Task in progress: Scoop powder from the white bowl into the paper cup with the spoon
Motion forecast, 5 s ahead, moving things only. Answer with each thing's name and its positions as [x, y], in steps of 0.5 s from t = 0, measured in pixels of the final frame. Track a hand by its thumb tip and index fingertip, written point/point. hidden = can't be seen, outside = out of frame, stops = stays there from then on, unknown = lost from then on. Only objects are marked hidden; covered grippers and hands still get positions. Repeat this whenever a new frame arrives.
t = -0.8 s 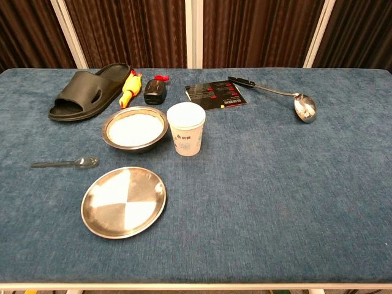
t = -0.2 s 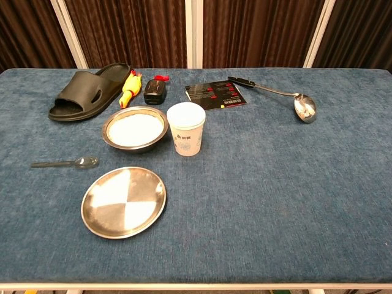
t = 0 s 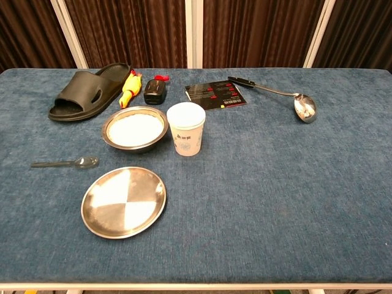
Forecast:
clear plastic spoon: [69, 163] [69, 163] [69, 163] [69, 163] [69, 163] [67, 163] [61, 137] [75, 105] [103, 106] [113, 116] [121, 123]
five-fingered robot hand: outside [23, 155]/[33, 136] [37, 160]/[44, 143] [49, 167]/[54, 156] [54, 167]/[57, 160] [53, 164]/[56, 158] [46, 137]/[49, 131] [59, 102]/[62, 95] [88, 98]/[91, 92] [102, 109]/[107, 104] [110, 118]/[114, 112]

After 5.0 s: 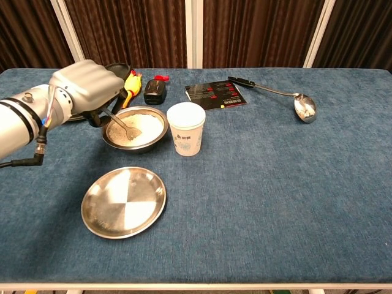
clear plastic spoon: [121, 123] [111, 119] [115, 98] [150, 87] [160, 91] [166, 87] [175, 85] [172, 85] [112, 149] [117, 166] [121, 183]
five-fingered robot hand: [110, 118]/[114, 112] [96, 115]/[99, 109] [99, 96]/[101, 89] [131, 82]/[135, 76] [144, 85]/[148, 78] [153, 74]/[156, 68] [164, 72]/[169, 66] [154, 74]/[158, 67] [95, 143]/[100, 136] outside outside

